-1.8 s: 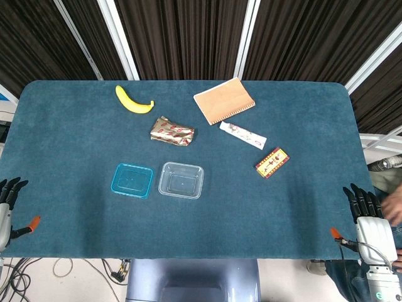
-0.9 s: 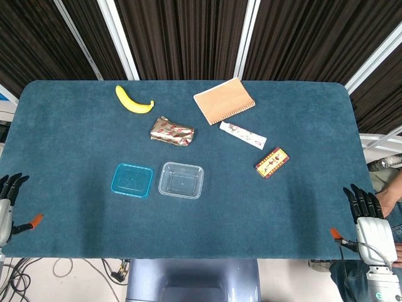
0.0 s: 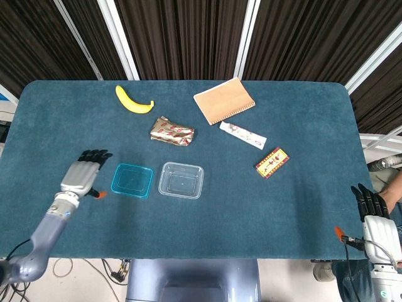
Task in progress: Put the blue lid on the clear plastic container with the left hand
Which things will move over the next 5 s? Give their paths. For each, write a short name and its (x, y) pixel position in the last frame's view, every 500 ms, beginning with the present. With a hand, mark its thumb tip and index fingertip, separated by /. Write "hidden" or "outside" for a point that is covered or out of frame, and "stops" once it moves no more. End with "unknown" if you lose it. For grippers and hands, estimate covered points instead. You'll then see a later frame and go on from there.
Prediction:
blue plastic lid: (133, 181) (133, 181) (133, 181) (133, 181) (133, 181) (133, 180) (132, 180) (131, 178) (135, 172) (157, 165) (175, 171)
left robot hand: (106, 194)/(113, 154) (116, 196)/(125, 158) (124, 197)/(135, 161) (127, 196)/(140, 162) (128, 196)/(143, 163) (129, 196)/(144, 165) (129, 196)/(143, 164) (128, 195)/(142, 161) (131, 189)/(145, 154) (152, 183)/(167, 145) (171, 189)/(186, 151)

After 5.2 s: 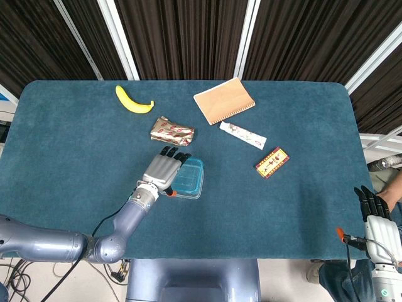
left robot hand: (177, 193)/(191, 155) (178, 194)/(193, 158) (178, 195)/(193, 159) (178, 197)/(193, 161) (178, 198)/(193, 162) (178, 198)/(193, 162) (178, 198)/(193, 162) (177, 198)/(193, 162) (176, 198)/(193, 161) (175, 198)/(193, 163) (181, 177)/(190, 161)

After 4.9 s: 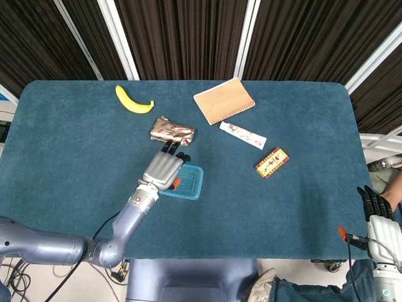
left robot hand: (180, 179)/(190, 160) (184, 170)/(187, 165) (188, 167)/(190, 165) (195, 171)/(197, 168) (195, 171)/(197, 169) (197, 174)/(200, 171) (198, 175)/(200, 173) (198, 176)/(201, 173) (197, 178)/(200, 175) (195, 179)/(201, 174) (189, 182)/(196, 179)

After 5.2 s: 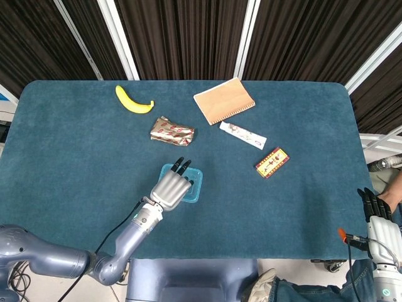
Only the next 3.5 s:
left robot hand: (185, 185)/(193, 183) (188, 189)/(195, 187) (192, 191)/(200, 189) (194, 193)/(201, 191) (194, 193)/(201, 191) (190, 188)/(197, 182) (157, 185)/(161, 168) (84, 189)/(80, 163)

